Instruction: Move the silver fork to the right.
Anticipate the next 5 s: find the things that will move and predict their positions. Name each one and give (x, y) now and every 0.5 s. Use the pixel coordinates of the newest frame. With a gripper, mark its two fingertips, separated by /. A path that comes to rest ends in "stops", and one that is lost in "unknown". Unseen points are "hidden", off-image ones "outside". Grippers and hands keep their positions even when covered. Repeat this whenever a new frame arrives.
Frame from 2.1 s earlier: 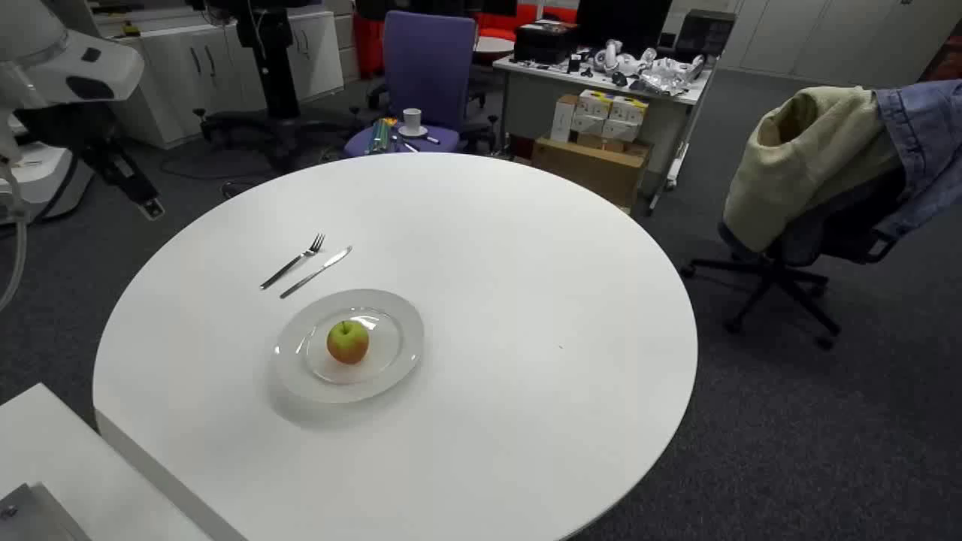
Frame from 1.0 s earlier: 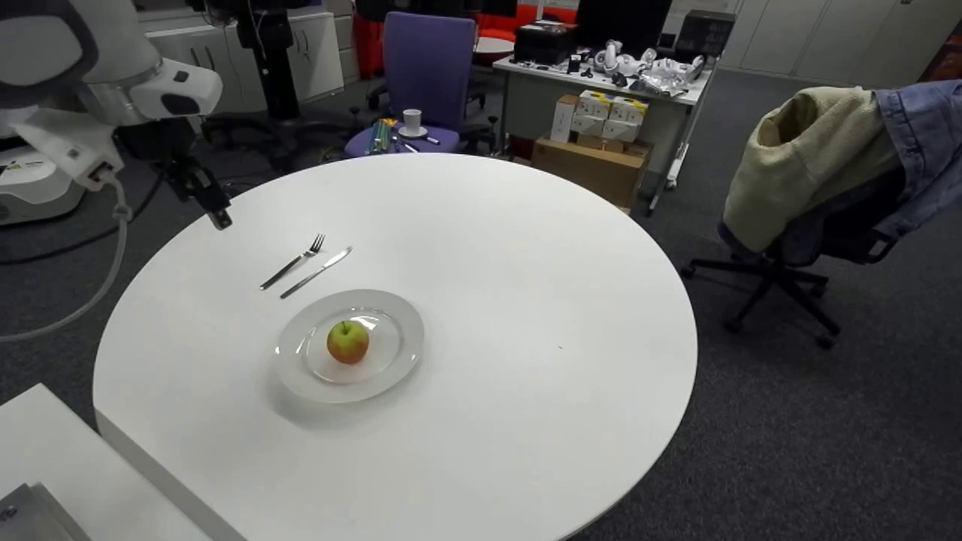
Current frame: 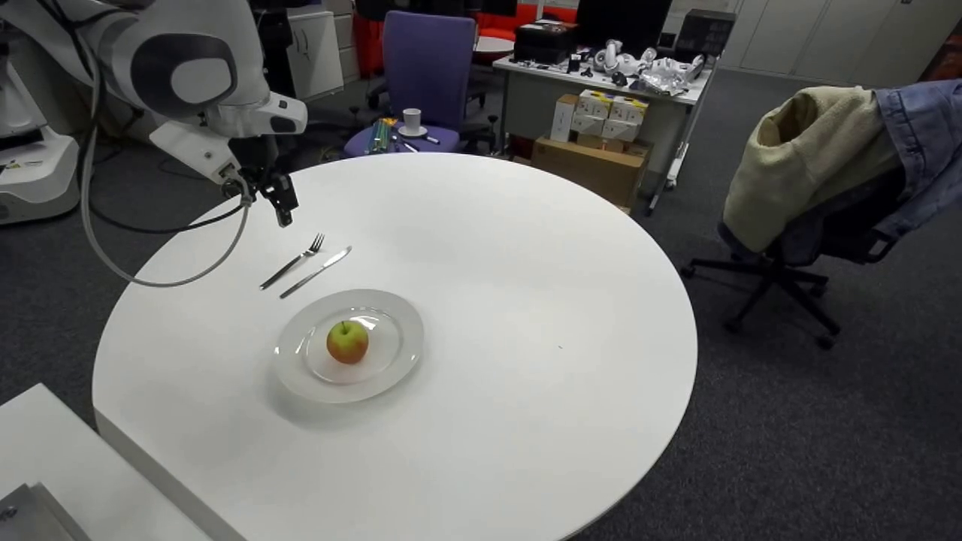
gripper: (287, 224)/(254, 204) (294, 236)/(262, 216) (323, 250)/(293, 232) (308, 226)/(276, 212) (301, 235)/(267, 226) (306, 249)/(273, 241) (306, 252)/(274, 243) (304, 257)/(275, 246) (303, 266)/(276, 255) (301, 266)/(289, 260) (298, 265)/(294, 263)

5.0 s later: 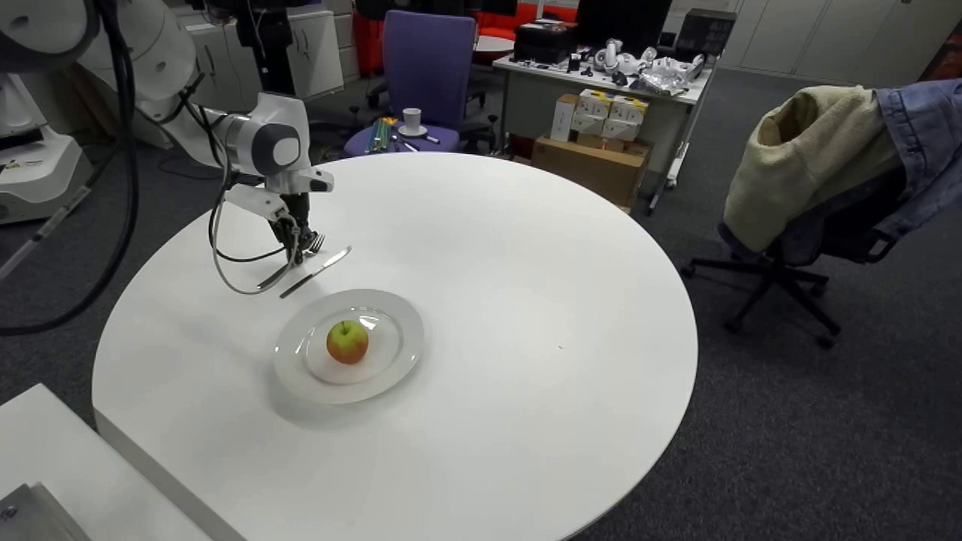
silver fork: (295, 261) (291, 254) (280, 251) (277, 265) (274, 280) (273, 292) (276, 296) (280, 299) (284, 302) stops
gripper: (298, 265)/(294, 263) (296, 257)/(292, 255) (285, 256)/(281, 254) (278, 271)/(274, 269) (278, 288)/(274, 286) (279, 298)/(275, 296) (283, 312)/(279, 310) (287, 306)/(282, 304) (290, 308)/(285, 306) stops

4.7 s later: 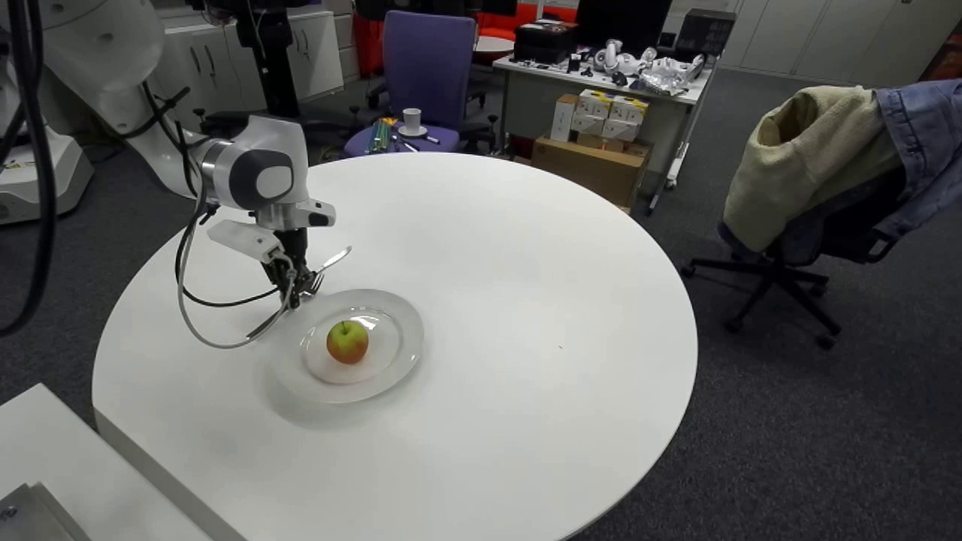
gripper: (294, 309)/(290, 307) (294, 310)/(290, 308) (295, 310)/(291, 308) (295, 310)/(291, 308) (295, 311)/(291, 309) (296, 311)/(292, 309) (300, 313)/(291, 309) (304, 315)/(291, 309) (303, 314)/(293, 310) (304, 312)/(294, 308) (307, 293)/(299, 290)

